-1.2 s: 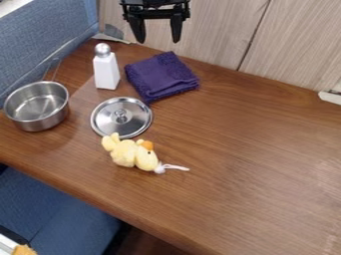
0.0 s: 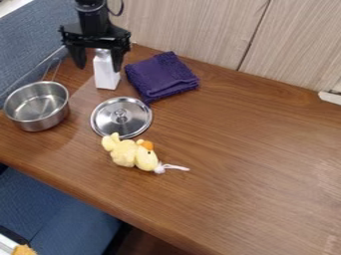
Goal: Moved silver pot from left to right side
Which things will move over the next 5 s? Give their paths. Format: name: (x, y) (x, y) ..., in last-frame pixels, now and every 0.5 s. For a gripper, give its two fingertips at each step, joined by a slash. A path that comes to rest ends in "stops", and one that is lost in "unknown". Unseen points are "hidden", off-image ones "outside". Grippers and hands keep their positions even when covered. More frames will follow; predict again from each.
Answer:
silver pot: (37, 105) (36, 104) (34, 102) (32, 100) (32, 98) (35, 80) (63, 53) (136, 62) (175, 97) (188, 114) (191, 112)
black robot gripper: (81, 68)/(117, 71) (73, 79)/(101, 83) (65, 91)/(84, 95) (57, 102)/(68, 107) (56, 103)/(65, 109) (61, 80)/(70, 87) (90, 49)/(101, 56) (163, 58)/(173, 65) (201, 98)/(211, 103) (213, 120)/(224, 124) (210, 126)/(231, 130)

